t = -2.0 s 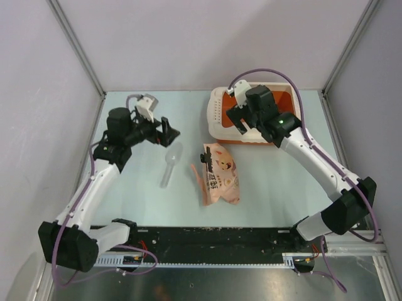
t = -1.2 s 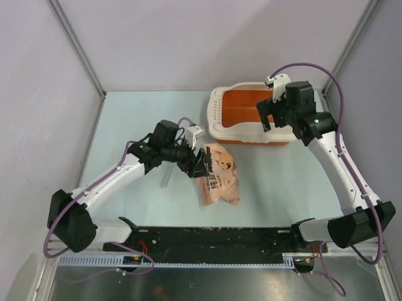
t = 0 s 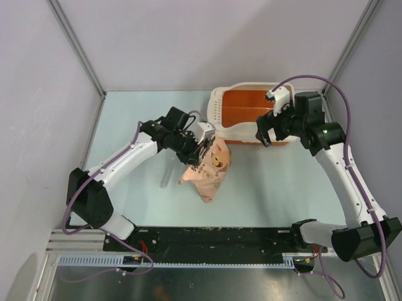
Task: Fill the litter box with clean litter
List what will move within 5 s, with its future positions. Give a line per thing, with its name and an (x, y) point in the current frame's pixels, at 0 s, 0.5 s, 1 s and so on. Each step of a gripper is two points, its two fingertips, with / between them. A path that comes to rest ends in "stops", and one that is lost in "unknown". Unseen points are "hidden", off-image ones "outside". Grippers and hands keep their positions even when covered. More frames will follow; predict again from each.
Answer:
pink cat litter bag: (209, 169) (206, 167) (204, 166) (202, 166) (200, 166) (199, 163) (198, 164) (199, 166) stops
black bag clip: (202, 149) (199, 147) (198, 146) (205, 148) (207, 147) (195, 138) (195, 141) (203, 146) (208, 149) stops
robot's left gripper: (199, 163)/(199, 163) (190, 161)/(197, 168) (191, 160)/(191, 160) (198, 159)/(198, 159) (196, 161)/(196, 161) (186, 157)/(190, 168) (177, 143)/(185, 153) (191, 154)/(191, 154) (200, 161)/(200, 161) stops
robot's right gripper: (257, 136)/(275, 123) (246, 141)/(260, 125) (238, 140)/(249, 124) (227, 154)/(231, 133) (218, 155)/(216, 137) (215, 152)/(214, 134) (211, 146)/(213, 127) (215, 144)/(219, 124) (215, 154)/(215, 133) (211, 158)/(210, 140) (207, 151)/(205, 139)

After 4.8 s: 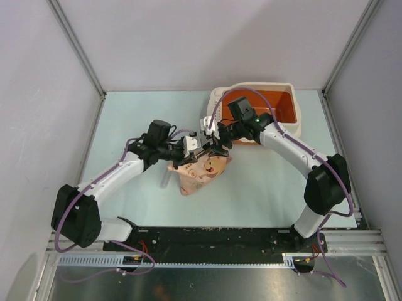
black bag clip: (207, 150) (207, 150) (207, 150) (207, 150) (207, 151) (208, 152) (208, 151) (220, 152) (244, 173) (250, 189) (252, 190)
robot's left gripper: (198, 161)/(198, 161) (197, 161)/(197, 161) (197, 161)/(197, 161) (197, 161)/(197, 161) (198, 156)/(199, 163) (199, 160)/(199, 160) (199, 156)/(200, 161) (197, 151)/(199, 163) (192, 147)/(195, 158) (164, 135)/(176, 145) (156, 159)/(166, 153)
robot's right gripper: (208, 155)/(206, 140) (207, 152)/(205, 143) (207, 151)/(206, 146) (207, 152)/(205, 146) (207, 151)/(206, 146) (208, 156)/(205, 145) (206, 152)/(206, 151) (212, 141)/(212, 141) (241, 172)/(241, 171) (248, 188)/(248, 188) (246, 183)/(256, 176)

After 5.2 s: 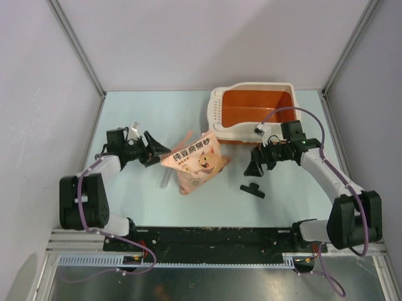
pink cat litter bag: (197, 163) (196, 161) (195, 158) (193, 155) (192, 155) (195, 156) (200, 159) (200, 162) stops
robot's left gripper: (163, 158)/(170, 151) (172, 145)/(172, 145) (169, 137)/(169, 137) (168, 137)/(168, 137) (173, 121)/(181, 135) (186, 136)/(187, 140) (197, 141)/(197, 141) (194, 153)/(194, 153) stops
robot's right gripper: (245, 173)/(254, 163) (231, 145)/(241, 130) (202, 130)/(208, 114) (191, 130)/(192, 128) (190, 128)/(190, 128) (195, 131)/(195, 131) (208, 121)/(218, 108) (215, 131)/(230, 120) (211, 145)/(225, 134) (209, 149)/(223, 139) (213, 147)/(230, 134)

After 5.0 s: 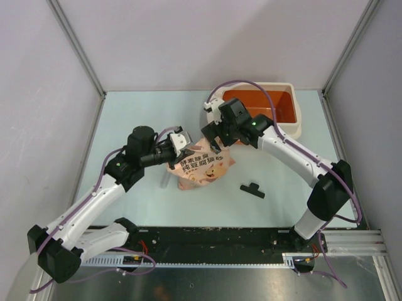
pink cat litter bag: (201, 164) (202, 162) (210, 158) (217, 152) (214, 149) stops
clear plastic scoop: (171, 164) (171, 164) (171, 164) (171, 164) (171, 164) (171, 164) (170, 164) (163, 149) (159, 110) (178, 88) (186, 85)
robot's left gripper: (194, 151)/(194, 151) (197, 149)/(197, 149) (207, 138)/(207, 138) (205, 120)/(211, 135) (156, 122)/(173, 128) (154, 163)/(172, 163) (161, 168)/(175, 169) (171, 167)/(171, 167) (160, 111)/(161, 111) (182, 101)/(183, 102) (188, 98)/(188, 100)
robot's right gripper: (213, 146)/(230, 133) (226, 143)/(236, 137) (240, 139)/(240, 139) (240, 136)/(247, 134) (244, 116)/(262, 110) (255, 110)/(276, 101) (257, 109)/(278, 101) (254, 112)/(273, 102) (217, 129)/(228, 113) (189, 124)/(192, 107) (177, 117)/(177, 111)

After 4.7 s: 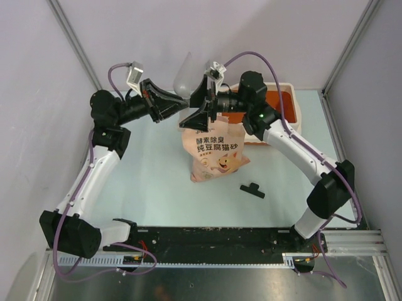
clear plastic scoop: (185, 87) (188, 83) (193, 96) (198, 108) (200, 113) (201, 113) (204, 106) (206, 88) (208, 68) (212, 76) (211, 77)
robot's left gripper: (187, 101)/(188, 102) (186, 95)/(189, 104) (174, 99)/(183, 112) (175, 92)/(185, 99) (181, 100)/(189, 107) (191, 109)/(191, 109) (184, 104)/(184, 104) (189, 98)/(189, 98) (185, 71)/(185, 71) (193, 78)/(193, 78) (193, 81)/(193, 81)
robot's right gripper: (180, 123)/(181, 105) (183, 116)/(183, 112) (217, 118)/(218, 113) (225, 118)/(226, 112) (226, 115)/(227, 110) (228, 115)/(229, 110) (243, 90)/(258, 79) (235, 84)/(240, 82) (232, 87)/(237, 84) (215, 74)/(220, 67) (216, 73)/(221, 68)

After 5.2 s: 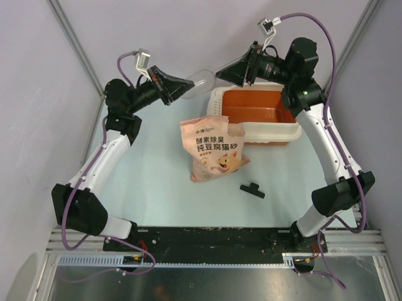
clear plastic scoop: (212, 78) (214, 83) (244, 116) (242, 119) (243, 119) (245, 121) (254, 124) (254, 124) (258, 122) (259, 111) (259, 97)
orange and cream litter box: (254, 114) (254, 114) (254, 114) (254, 114) (255, 114) (256, 116) (264, 127) stops
robot's left gripper: (193, 83)/(193, 83) (193, 90)/(194, 91) (192, 92)/(196, 98) (189, 101)/(196, 111) (181, 107)/(190, 119) (180, 112)/(189, 123) (183, 116)/(192, 125) (183, 120)/(192, 129) (182, 119)/(191, 128) (182, 119)/(191, 128) (194, 98)/(201, 121)
robot's right gripper: (217, 73)/(221, 69) (217, 74)/(221, 69) (236, 78)/(236, 78) (260, 87)/(272, 78) (259, 101)/(265, 94) (269, 129)/(273, 124) (268, 137)/(279, 124) (259, 140)/(266, 128) (262, 132)/(263, 132) (269, 107)/(271, 105) (258, 104)/(259, 101)

